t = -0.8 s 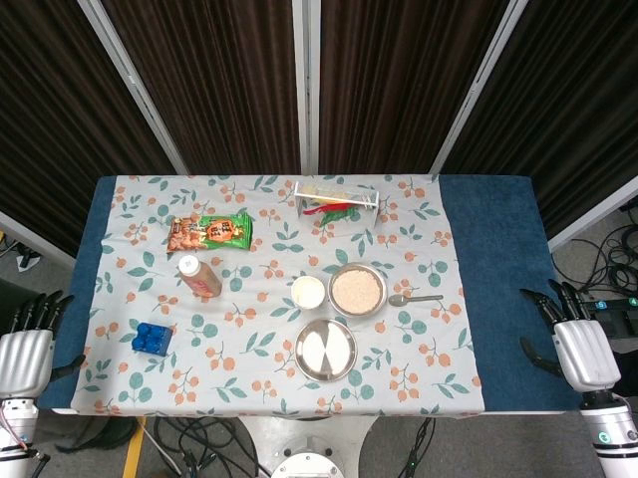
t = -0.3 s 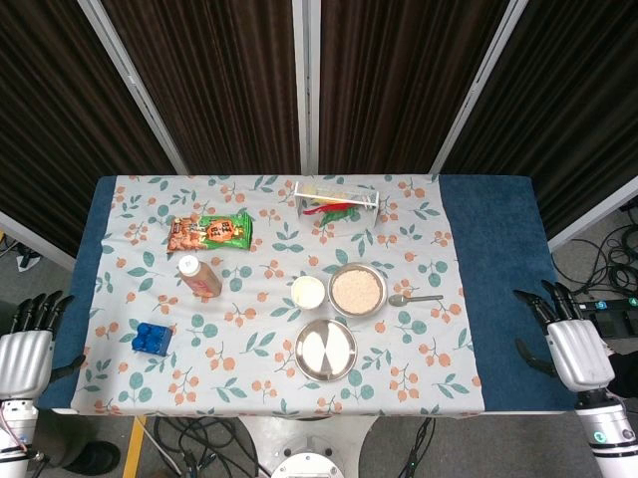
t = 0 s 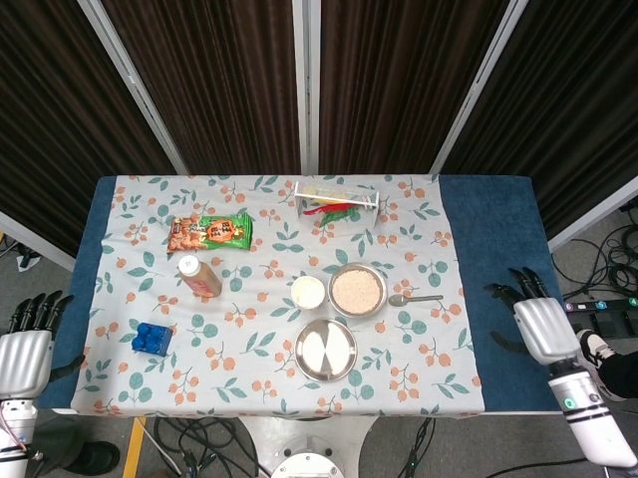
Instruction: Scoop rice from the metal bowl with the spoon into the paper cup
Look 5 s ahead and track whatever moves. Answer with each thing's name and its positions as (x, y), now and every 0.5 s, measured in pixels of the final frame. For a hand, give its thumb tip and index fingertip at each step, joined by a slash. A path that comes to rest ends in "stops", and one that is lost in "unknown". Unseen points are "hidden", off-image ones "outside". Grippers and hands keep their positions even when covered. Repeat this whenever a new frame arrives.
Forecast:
metal spoon: (414, 299) (414, 299) (414, 299) (414, 299) (414, 299) (412, 300) (415, 295) (411, 287) (386, 284) (367, 285) (362, 288)
right robot hand: (490, 333)/(484, 288) (440, 309)/(432, 286) (426, 303)/(419, 291) (424, 303)/(418, 293) (422, 303)/(417, 294) (420, 303)/(416, 297) (425, 297)/(420, 291) (424, 289)/(417, 283) (397, 283)/(389, 277) (376, 281)/(367, 276) (370, 284)/(361, 279)

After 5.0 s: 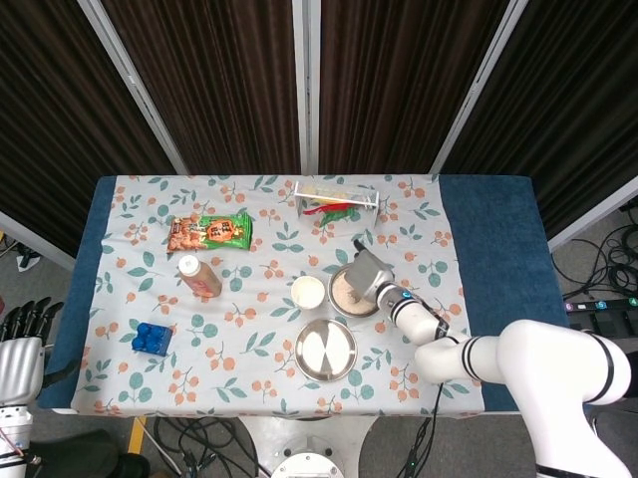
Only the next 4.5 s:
metal spoon: (362, 288) (375, 285) (352, 283) (331, 281) (321, 275) (316, 270) (321, 271) (333, 280) (335, 329) (324, 351)
right robot hand: (370, 284)/(361, 279) (387, 285)/(378, 279) (364, 283)/(355, 277) (342, 279)/(334, 273) (330, 270)/(320, 265) (323, 266)/(317, 259) (328, 267)/(322, 260) (340, 275)/(329, 269) (340, 320)/(325, 313) (331, 344)/(317, 336)

